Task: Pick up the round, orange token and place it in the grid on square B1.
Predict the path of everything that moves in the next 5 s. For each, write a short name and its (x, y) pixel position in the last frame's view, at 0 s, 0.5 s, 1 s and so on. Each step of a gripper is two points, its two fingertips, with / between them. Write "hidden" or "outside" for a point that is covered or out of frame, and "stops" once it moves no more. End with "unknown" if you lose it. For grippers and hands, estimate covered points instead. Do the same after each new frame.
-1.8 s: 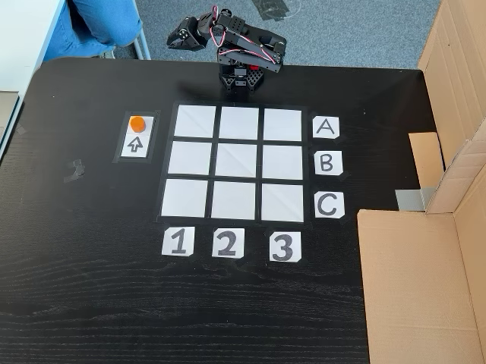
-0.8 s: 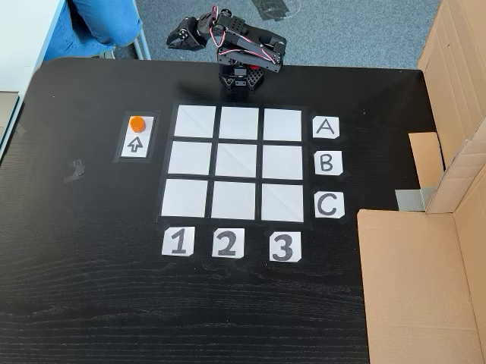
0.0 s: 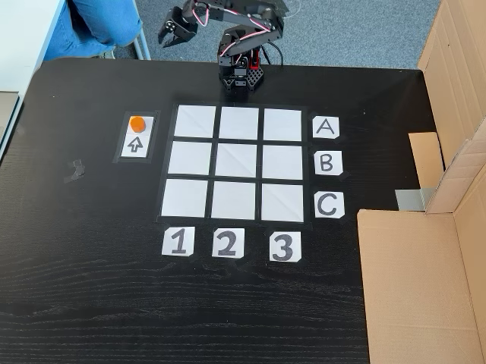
round orange token: (137, 124) (137, 124) (137, 124) (137, 124) (137, 124) (137, 124) (137, 124) (137, 124) (137, 120) (125, 95) (145, 107)
gripper: (162, 47)/(163, 46) (159, 47)/(160, 19) (149, 54)/(146, 17) (143, 70)/(135, 34) (139, 97)/(126, 62) (146, 114)/(127, 80) (146, 118)/(127, 84) (148, 124)/(142, 114) (146, 122)/(143, 116) (136, 99)/(131, 93) (147, 91)/(140, 86)

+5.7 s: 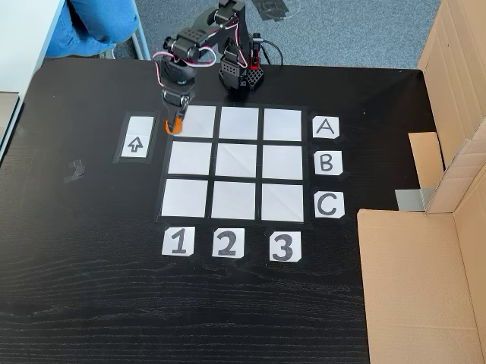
round orange token: (173, 125) (186, 137) (185, 147) (187, 151) stops
gripper: (184, 125)/(176, 122) (196, 135)/(188, 132) (195, 144)/(187, 141) (198, 148)/(188, 145) (201, 142)/(161, 130) (180, 108)/(137, 83) (138, 35)/(138, 22) (162, 44)/(162, 44) (166, 50)/(167, 50) stops

